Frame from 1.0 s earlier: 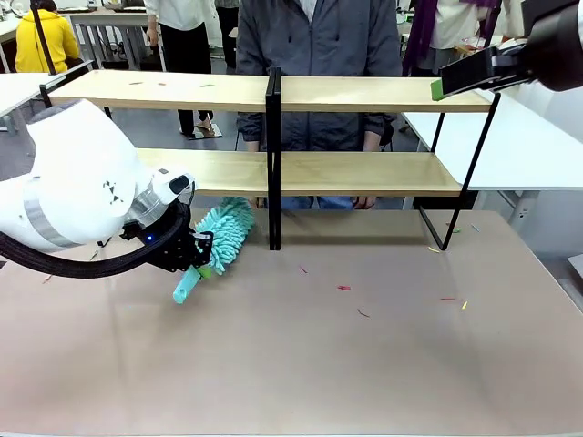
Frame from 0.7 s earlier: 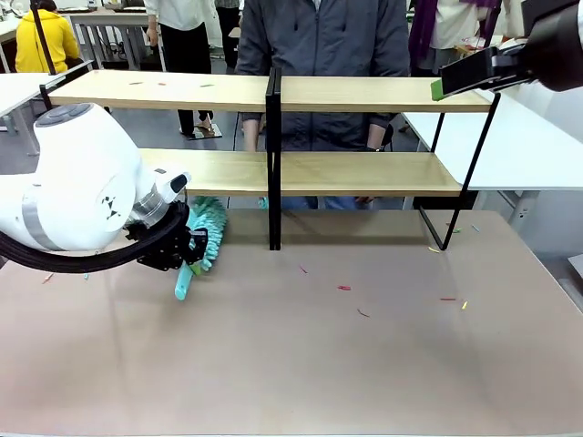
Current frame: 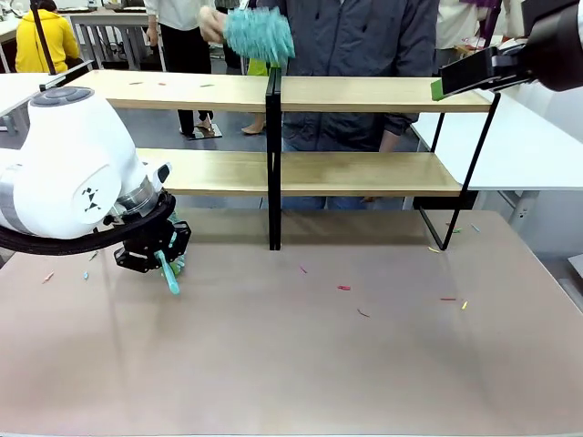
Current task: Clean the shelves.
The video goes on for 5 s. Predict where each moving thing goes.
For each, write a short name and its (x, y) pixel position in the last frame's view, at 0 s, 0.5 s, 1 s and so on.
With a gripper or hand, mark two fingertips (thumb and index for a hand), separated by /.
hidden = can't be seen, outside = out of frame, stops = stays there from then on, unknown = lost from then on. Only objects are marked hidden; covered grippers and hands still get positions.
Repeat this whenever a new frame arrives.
turquoise microfiber duster: (169, 245) (157, 249) (115, 270) (85, 277) (72, 255) (74, 255) (86, 270) (79, 229) (64, 168) hidden hidden
turquoise microfiber duster: (254, 35) (234, 47) (158, 45) (105, 66) (111, 33) hidden hidden hidden hidden (284, 200) (287, 200)
green paper scrap: (207, 86) (207, 86) hidden hidden (136, 278) hidden hidden hidden (136, 278) stops
red paper scrap: (161, 84) (161, 84) hidden hidden (112, 260) hidden hidden hidden (112, 260) stops
yellow paper scrap: (136, 83) (136, 83) (136, 83) hidden (101, 268) hidden hidden hidden (101, 268) stops
hand on the left: (223, 26)/(220, 38) (218, 15)/(209, 35) (152, 6)/(140, 15) (107, 16)/(89, 24) (131, 8)/(122, 16) (177, 64)/(172, 71) (238, 163)/(233, 169) (261, 202)/(257, 208) (262, 199)/(257, 206) (271, 187)/(267, 195) (279, 182)/(275, 191)
hand on the right: (367, 193)/(365, 200) (369, 194)/(367, 201) (362, 195)/(360, 202) (357, 195)/(355, 201) (355, 193)/(354, 199) (355, 195)/(355, 201) (357, 199)/(356, 206) (362, 201)/(363, 208) (368, 201)/(370, 208) (369, 197)/(369, 204) (372, 194)/(370, 201)
robot's left gripper: (173, 272)/(167, 275) (163, 280)/(157, 282) (120, 304)/(113, 307) (75, 308)/(66, 311) (42, 280)/(34, 283) outside outside outside outside outside outside

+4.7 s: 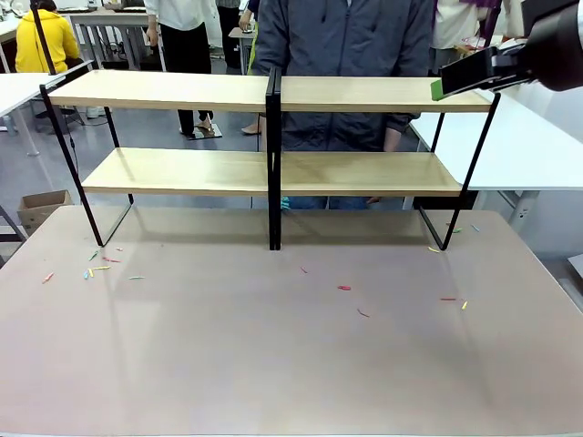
turquoise microfiber duster: hidden hidden hidden (19, 91) (54, 200) (95, 283) (150, 261) (171, 258) (172, 306) (159, 319) (159, 319)
hand on the left: (275, 182)/(271, 191) (281, 182)/(277, 191) stops
robot's left gripper: outside outside outside outside outside outside (57, 280)/(60, 274) (101, 264)/(104, 259) (83, 286)/(98, 257) outside/(12, 266) outside
robot's right gripper: (491, 87)/(435, 91) (491, 87)/(436, 91) (490, 91)/(436, 94) (574, 191)/(565, 155) (579, 290)/outside outside (515, 293)/(520, 238) (519, 293)/(524, 238) (519, 293)/(524, 238) (538, 276)/(555, 216) (580, 232)/outside

